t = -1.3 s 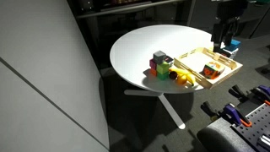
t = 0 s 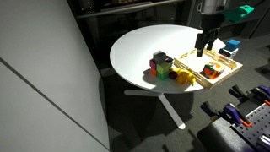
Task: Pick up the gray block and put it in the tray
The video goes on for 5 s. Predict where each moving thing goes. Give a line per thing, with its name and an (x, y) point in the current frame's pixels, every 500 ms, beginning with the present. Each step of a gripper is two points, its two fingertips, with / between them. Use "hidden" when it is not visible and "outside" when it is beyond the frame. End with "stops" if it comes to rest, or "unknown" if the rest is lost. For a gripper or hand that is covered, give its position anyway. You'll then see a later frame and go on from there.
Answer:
gripper: (209, 50)/(200, 56) (197, 51)/(189, 58) (188, 52)/(180, 58) (180, 52)/(171, 58) (176, 52)/(166, 58) (174, 51)/(164, 58) (170, 52)/(160, 58) (170, 52)/(159, 57) (170, 52)/(159, 57) (170, 53)/(159, 58) (168, 52)/(157, 57)

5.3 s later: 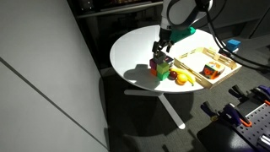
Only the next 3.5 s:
gray block: (159, 57) (163, 53) (166, 50) (170, 46) (183, 41) (199, 41) (207, 63) (205, 65)
gripper: (168, 52)/(157, 57) (165, 54)/(159, 57) (165, 49)/(159, 51) (174, 44)/(167, 46) (187, 40)/(181, 42) (203, 39)/(196, 42) (214, 32)/(201, 37) (211, 32)/(198, 36)

